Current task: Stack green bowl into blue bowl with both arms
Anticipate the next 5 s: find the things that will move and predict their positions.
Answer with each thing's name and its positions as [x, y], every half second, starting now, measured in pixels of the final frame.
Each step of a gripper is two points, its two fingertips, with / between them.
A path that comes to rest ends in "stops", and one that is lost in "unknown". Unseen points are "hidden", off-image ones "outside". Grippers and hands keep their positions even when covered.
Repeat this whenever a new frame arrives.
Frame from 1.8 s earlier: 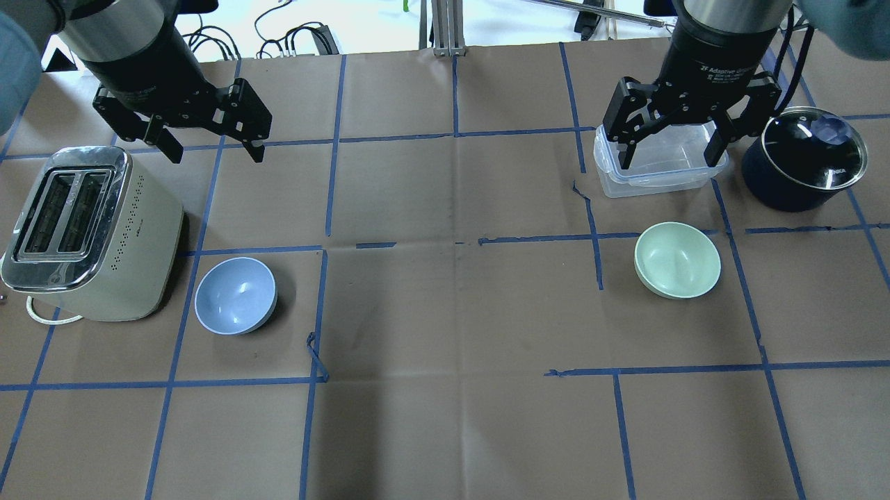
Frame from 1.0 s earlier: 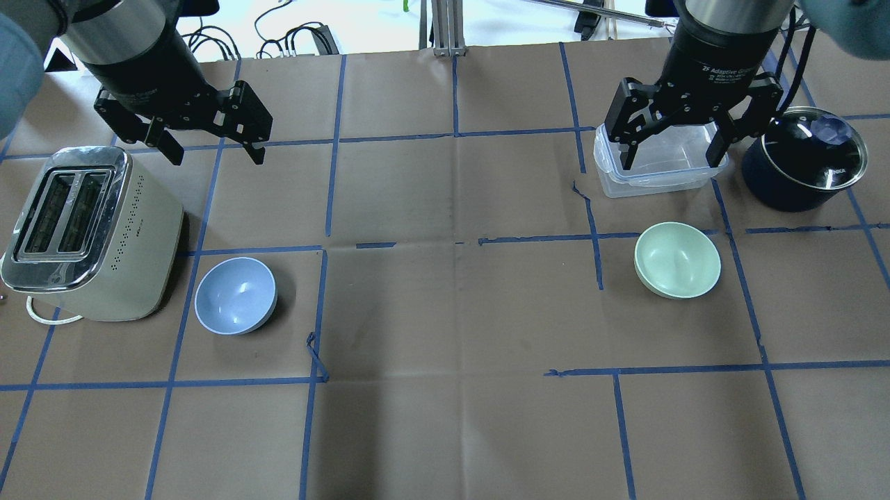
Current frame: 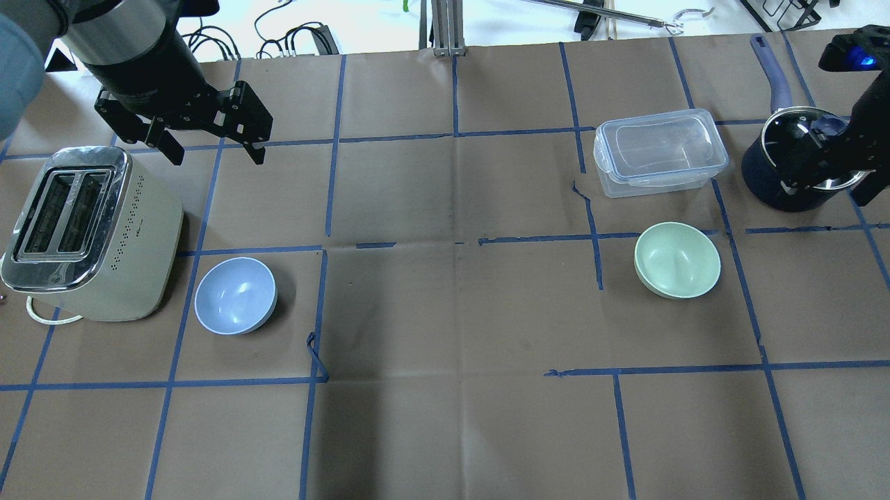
blue bowl: [235, 296] [235, 296] [235, 296] [235, 296] [235, 296] [235, 296] [235, 295] [241, 286] [315, 244] [392, 224] [433, 218]
green bowl: [677, 260] [677, 260] [677, 260] [677, 260] [677, 260] [677, 260] [677, 260] [670, 271] [681, 244] [709, 200] [720, 179]
robot's left gripper: [184, 159]/[259, 158] [185, 160]/[259, 159] [178, 180]/[246, 183] [199, 230]/[257, 230] [228, 269]/[279, 269] [247, 288]/[293, 287] [266, 296]/[282, 296] [279, 283]/[281, 282] [350, 238]/[353, 238] [449, 211]/[452, 211] [472, 224]/[474, 224]
robot's right gripper: [782, 205]/[851, 202] [766, 217]/[832, 215] [739, 227]/[802, 230] [699, 241]/[756, 241] [684, 262]/[737, 262] [682, 274]/[733, 274] [686, 272]/[727, 272] [702, 273]/[709, 273] [717, 247]/[719, 246] [760, 192]/[762, 192] [763, 173]/[766, 173]

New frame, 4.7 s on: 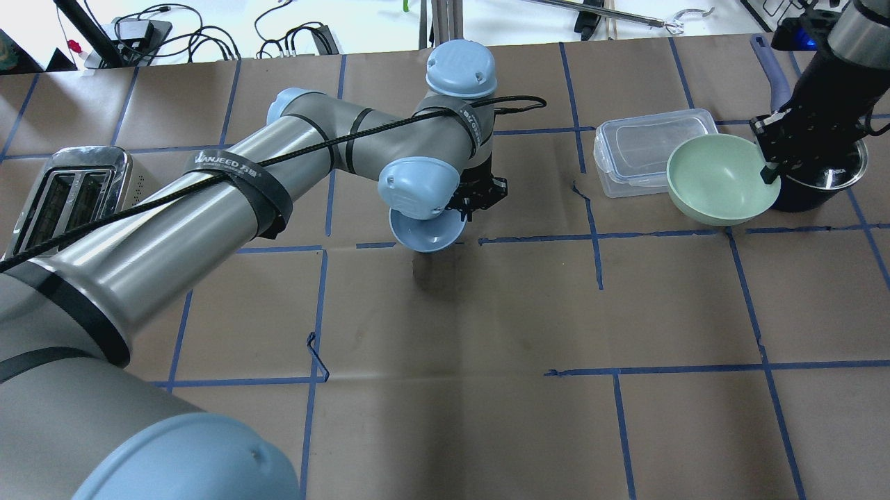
blue bowl: [427, 215] [438, 221] [449, 227] stops
green bowl: [722, 179] [719, 178] [716, 177] [702, 174] [628, 175] [503, 179] [455, 186] [449, 206] [451, 221] stops
robot's left gripper: [464, 215]/[467, 215] [477, 230]/[480, 230] [472, 229]/[494, 229] [403, 195]/[460, 197] [270, 189]/[338, 194] [219, 184]/[290, 187] [216, 172]/[286, 175] stops
robot's right gripper: [766, 179]/[769, 179] [762, 173]/[765, 173] [760, 175]/[763, 175] [756, 174]/[759, 174] [677, 172]/[680, 172] [541, 186]/[544, 187] [491, 199]/[493, 199] [486, 212]/[489, 212] [487, 229]/[490, 230] [476, 209]/[505, 216] [484, 166]/[542, 178]

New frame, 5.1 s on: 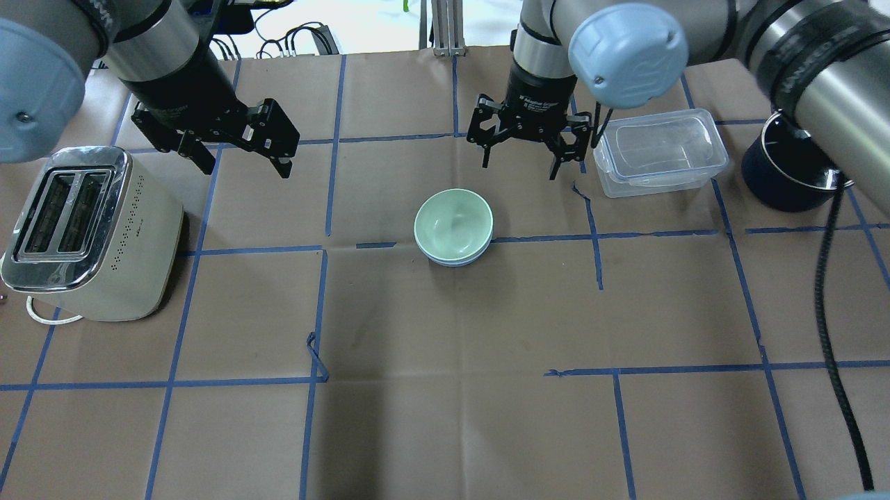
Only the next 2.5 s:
robot's right gripper: [495, 164]/[556, 175] [603, 161]/[679, 168] [629, 164]/[710, 170] [608, 169]/[687, 177] stops

